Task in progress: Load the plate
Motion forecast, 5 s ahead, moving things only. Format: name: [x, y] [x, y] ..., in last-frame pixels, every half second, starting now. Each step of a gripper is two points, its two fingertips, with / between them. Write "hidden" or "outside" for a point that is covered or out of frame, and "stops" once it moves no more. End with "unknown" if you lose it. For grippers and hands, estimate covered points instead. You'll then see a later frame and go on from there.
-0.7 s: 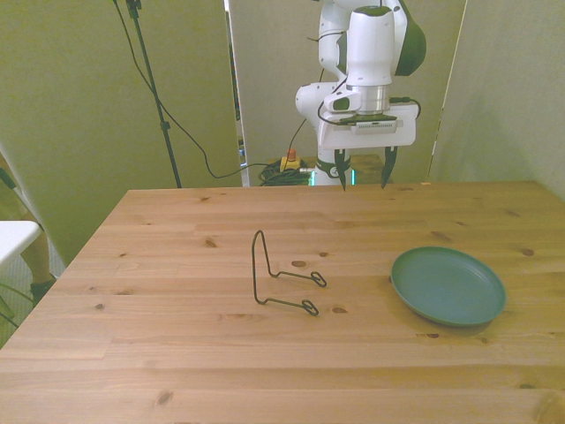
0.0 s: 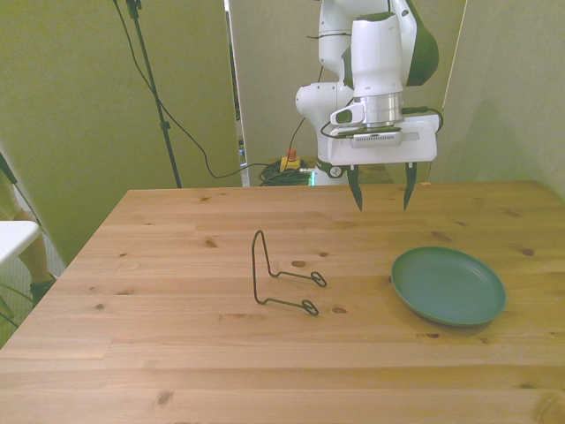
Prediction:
green plate: [448, 286] [448, 286] [448, 286] [448, 286] [448, 286] [448, 286] [448, 286] [447, 284] [426, 266] [371, 233] [322, 219]
robot gripper: [361, 210]/[404, 209] [360, 231]/[404, 230] [360, 248]/[404, 246] [364, 260]/[408, 257] [372, 268]/[415, 264] [384, 272]/[424, 267] [392, 273]/[415, 271] [392, 274]/[403, 273] [373, 250]/[377, 251] [328, 201]/[331, 202] [291, 175]/[295, 178]

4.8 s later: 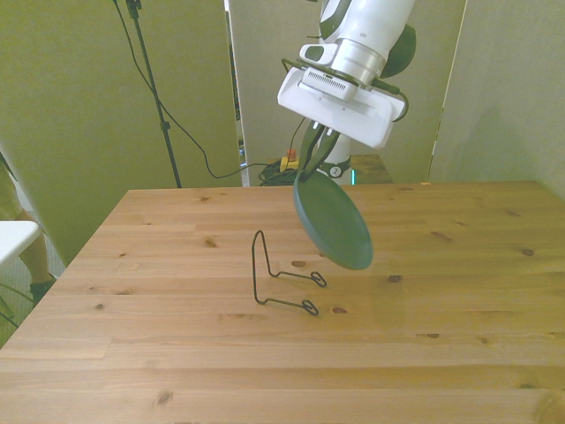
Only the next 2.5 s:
green plate: [333, 219] [305, 219] [277, 218] [272, 235] [271, 244] [272, 249]
robot gripper: [298, 178]/[301, 181] [281, 170]/[285, 174] [264, 163]/[269, 166] [259, 179]/[265, 183] [261, 188]/[266, 192] [261, 194]/[267, 198]

